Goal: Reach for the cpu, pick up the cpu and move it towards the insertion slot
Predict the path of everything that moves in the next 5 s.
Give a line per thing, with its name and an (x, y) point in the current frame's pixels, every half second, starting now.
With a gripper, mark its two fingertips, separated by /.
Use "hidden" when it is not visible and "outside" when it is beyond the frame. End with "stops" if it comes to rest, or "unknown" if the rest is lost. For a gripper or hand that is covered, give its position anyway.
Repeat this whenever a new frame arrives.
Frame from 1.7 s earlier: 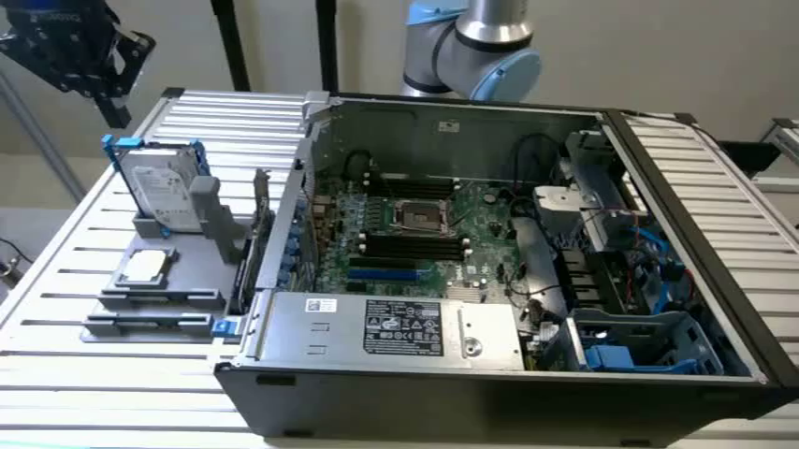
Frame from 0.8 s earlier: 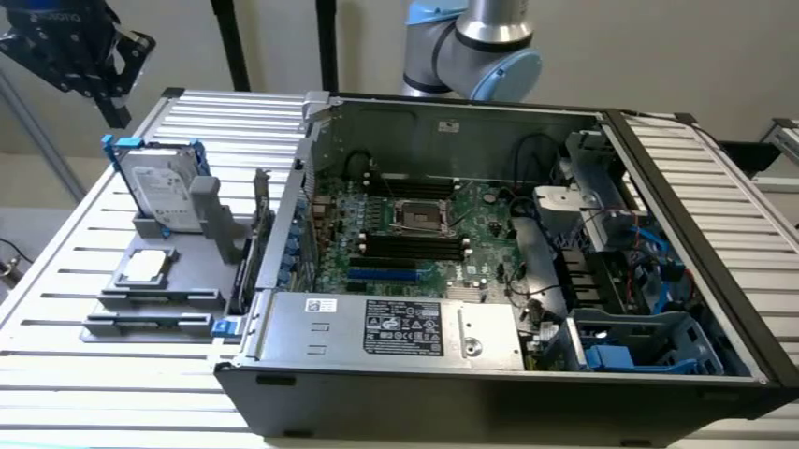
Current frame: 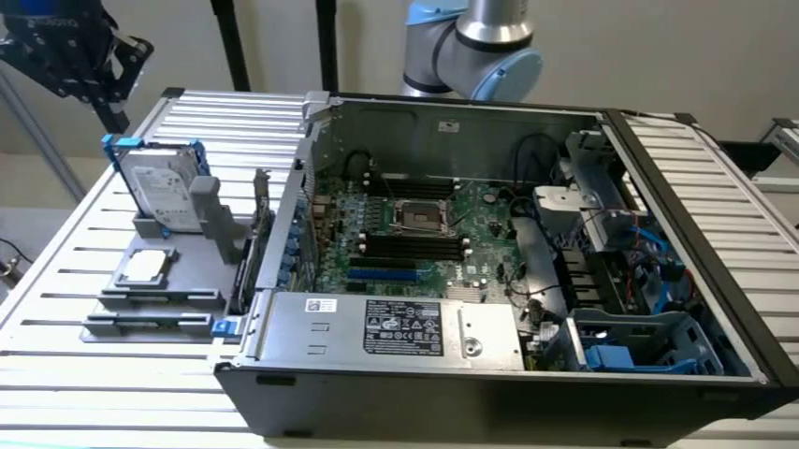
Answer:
black two-finger gripper: (112, 131)/(122, 128) (106, 140)/(116, 138) (99, 149)/(110, 147) (90, 154)/(101, 151) (80, 157)/(91, 155) (71, 162)/(82, 159) (68, 163)/(81, 161) (66, 163)/(84, 162) (56, 162)/(93, 162) (50, 163)/(102, 164) (52, 167)/(108, 168)

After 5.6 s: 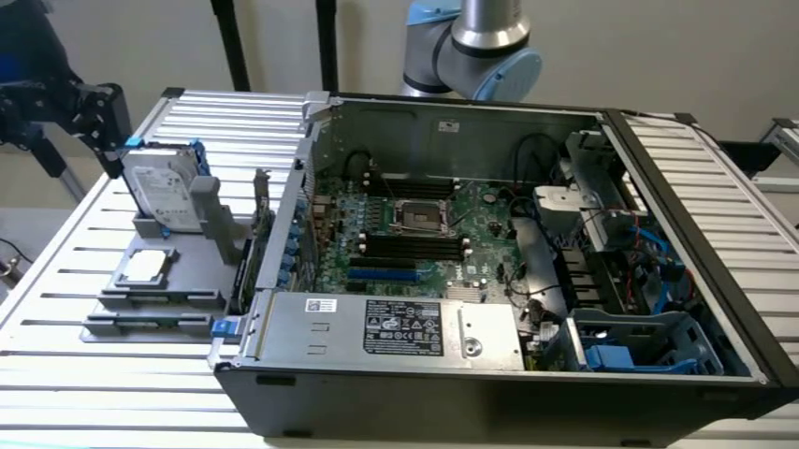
black two-finger gripper: (57, 175)/(114, 176) (62, 181)/(118, 182) (67, 187)/(122, 189) (71, 193)/(125, 195) (76, 198)/(128, 201) (80, 204)/(132, 206) (83, 210)/(136, 212) (87, 215)/(139, 217) (91, 220)/(142, 222) (94, 225)/(144, 227) (97, 230)/(146, 232)

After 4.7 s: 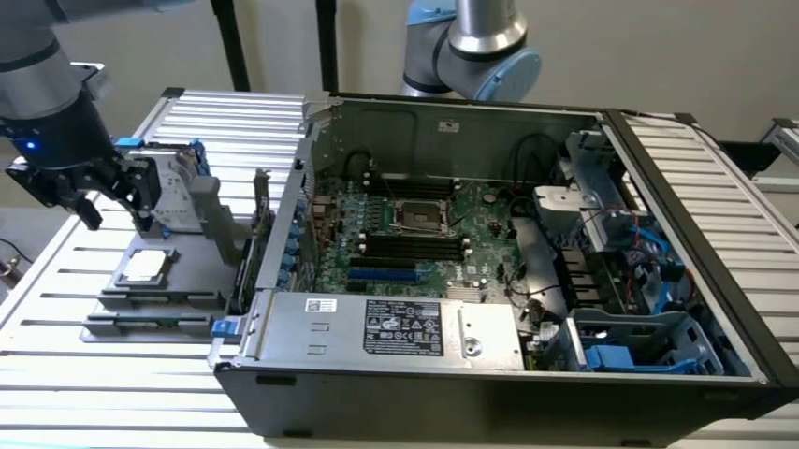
black two-finger gripper: (95, 227)/(145, 229) (98, 232)/(147, 234) (101, 237)/(149, 238) (104, 241)/(151, 243) (106, 245)/(153, 246) (109, 247)/(155, 248) (111, 250)/(157, 251) (112, 253)/(159, 254) (114, 255)/(160, 256) stops

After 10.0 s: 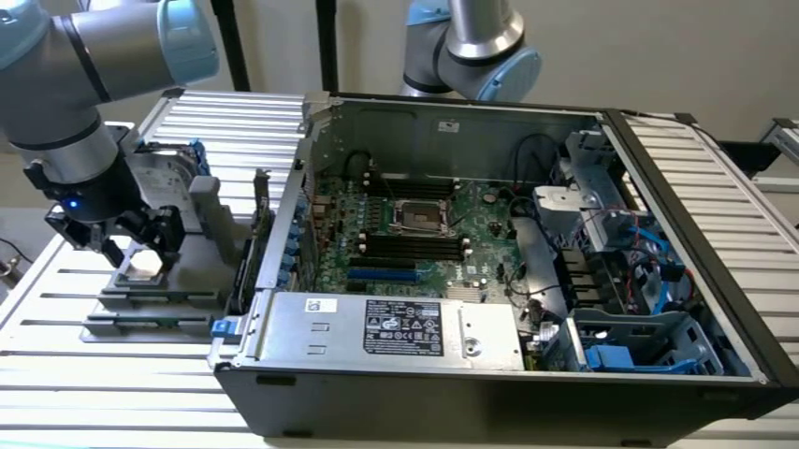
silver square CPU: (145, 264) (145, 264) (145, 264) (145, 264) (145, 264) (145, 264) (142, 261) (138, 254) (132, 244) (125, 233) (119, 220)
black two-finger gripper: (119, 266)/(169, 266) (121, 266)/(167, 266) (124, 266)/(166, 266) (125, 266)/(165, 266) (126, 266)/(164, 266) (127, 266)/(164, 266) (125, 262)/(162, 262) (121, 256)/(158, 257) (114, 245)/(152, 246) (106, 233)/(146, 234) (100, 220)/(141, 221)

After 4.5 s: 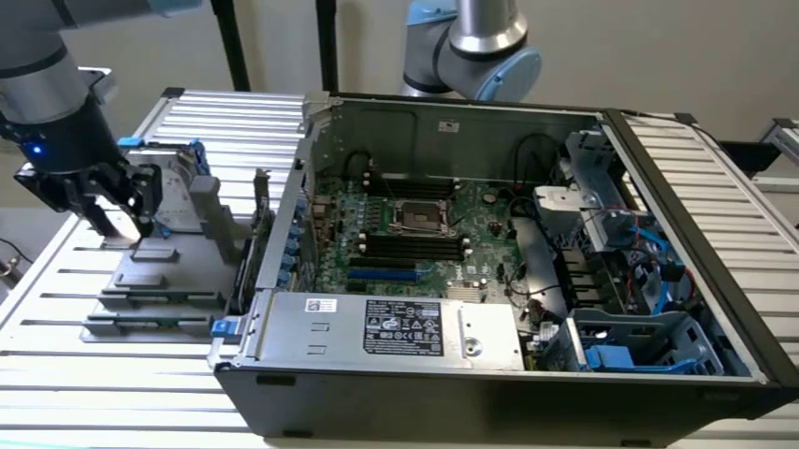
silver square CPU: (125, 233) (119, 220) (113, 206) (114, 192) (124, 177) (134, 161) (152, 152) (171, 144) (191, 136) (212, 130) (236, 128)
black two-finger gripper: (106, 233)/(146, 234) (100, 220)/(141, 221) (94, 206)/(136, 208) (94, 192)/(138, 193) (103, 177)/(150, 178) (113, 161)/(161, 163) (130, 152)/(179, 153) (149, 143)/(199, 145) (167, 135)/(219, 137) (188, 129)/(240, 131) (211, 127)/(264, 129)

